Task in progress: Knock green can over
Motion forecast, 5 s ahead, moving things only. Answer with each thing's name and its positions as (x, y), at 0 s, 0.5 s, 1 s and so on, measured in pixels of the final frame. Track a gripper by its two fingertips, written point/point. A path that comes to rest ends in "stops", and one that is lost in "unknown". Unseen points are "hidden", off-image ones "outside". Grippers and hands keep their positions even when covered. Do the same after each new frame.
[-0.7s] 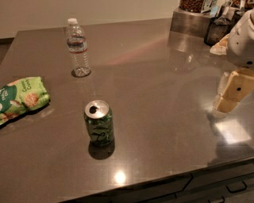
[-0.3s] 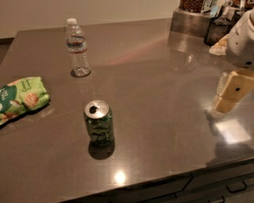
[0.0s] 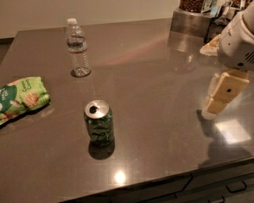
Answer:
green soda can: (99, 123) (99, 123) (99, 123) (99, 123) (99, 124) (100, 124) (105, 118) (112, 107) (119, 97) (129, 95) (131, 97)
robot gripper: (207, 116)/(200, 51) (174, 128)/(167, 62) (144, 138)/(140, 72) (116, 142)/(116, 76) (99, 142)/(101, 84) (88, 141)/(90, 93) (89, 132)/(89, 92) (97, 120)/(95, 87) (106, 107)/(100, 82) (117, 108)/(108, 83) (120, 111)/(110, 87)

